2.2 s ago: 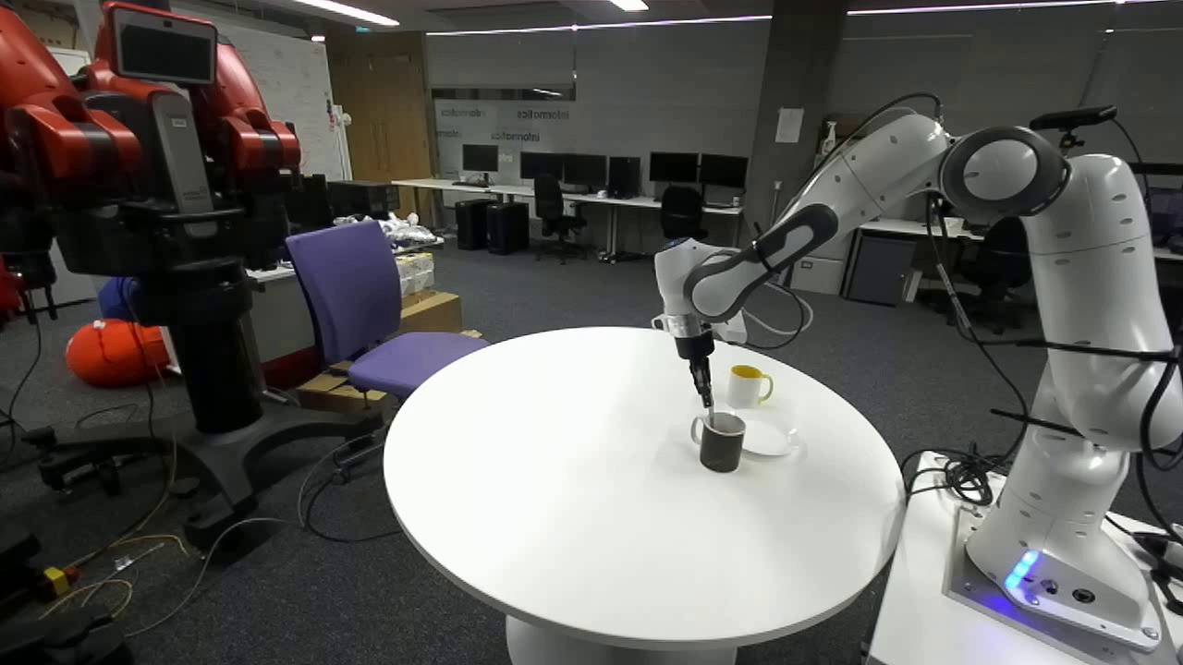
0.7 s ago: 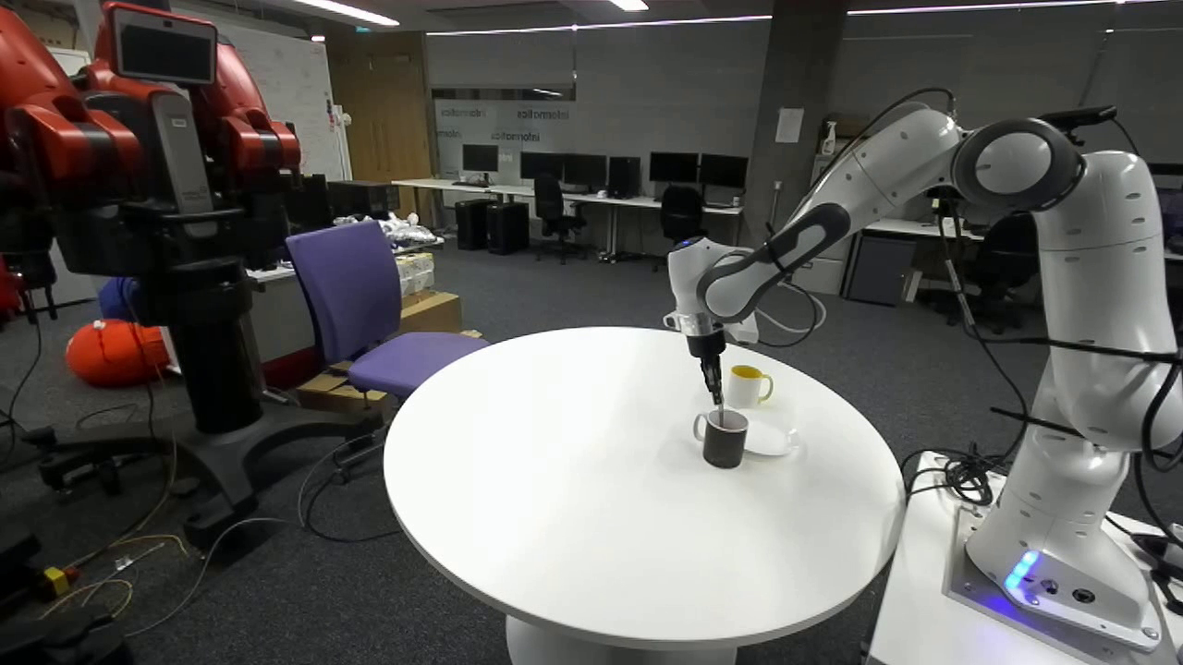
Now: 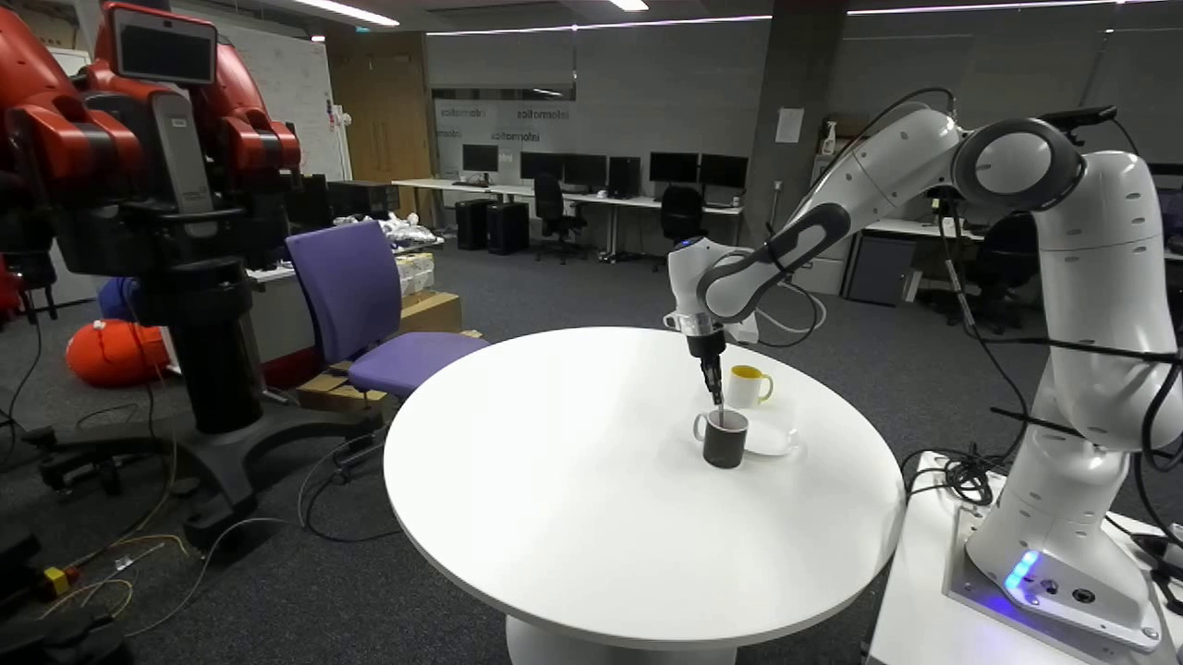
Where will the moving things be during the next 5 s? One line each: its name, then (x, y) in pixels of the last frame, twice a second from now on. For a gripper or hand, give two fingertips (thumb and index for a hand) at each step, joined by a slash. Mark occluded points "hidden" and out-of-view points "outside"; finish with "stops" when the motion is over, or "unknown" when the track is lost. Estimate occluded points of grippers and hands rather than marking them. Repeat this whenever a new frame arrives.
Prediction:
hand on the left: outside outside outside outside outside outside outside outside (815, 266)/(826, 283) (839, 272)/(850, 288) (939, 257)/(952, 271)

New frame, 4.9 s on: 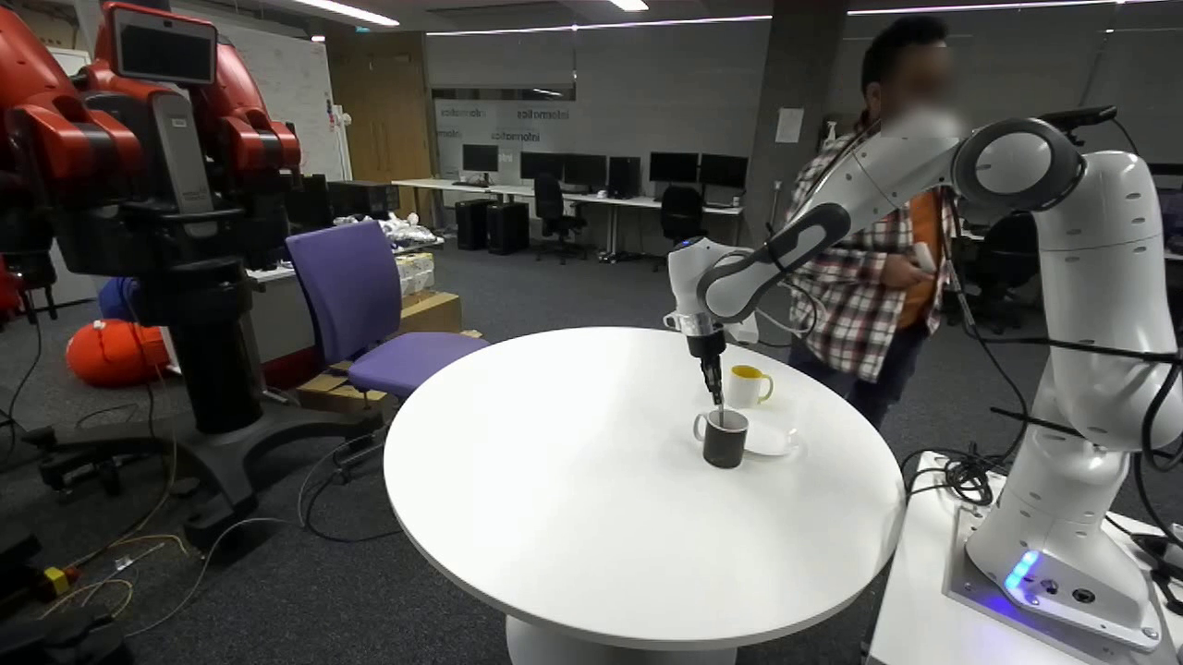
hand on the left: (919, 262)/(932, 275) (1022, 238)/(1035, 253) outside outside outside outside outside outside outside outside outside

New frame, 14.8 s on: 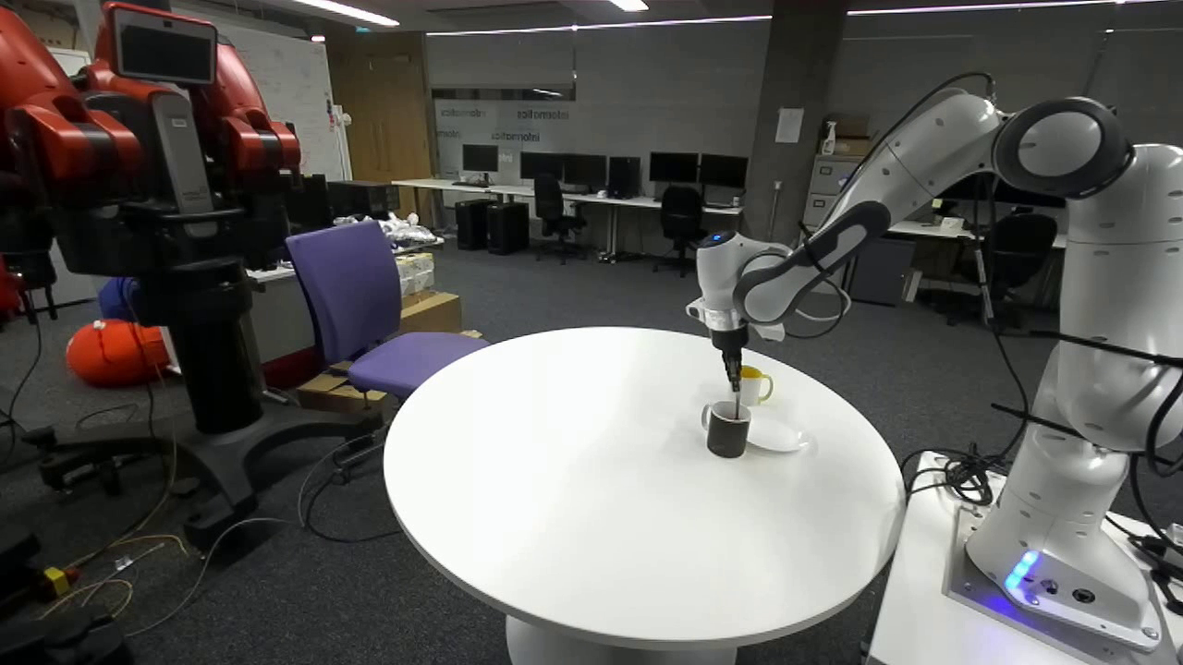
gripper: (735, 389)/(735, 389) (737, 388)/(737, 389) (734, 390)/(734, 391) (728, 387)/(728, 387) (726, 389)/(726, 389) (732, 389)/(732, 389) (734, 387)/(734, 387) (725, 388)/(725, 389) (714, 391)/(714, 391) stops

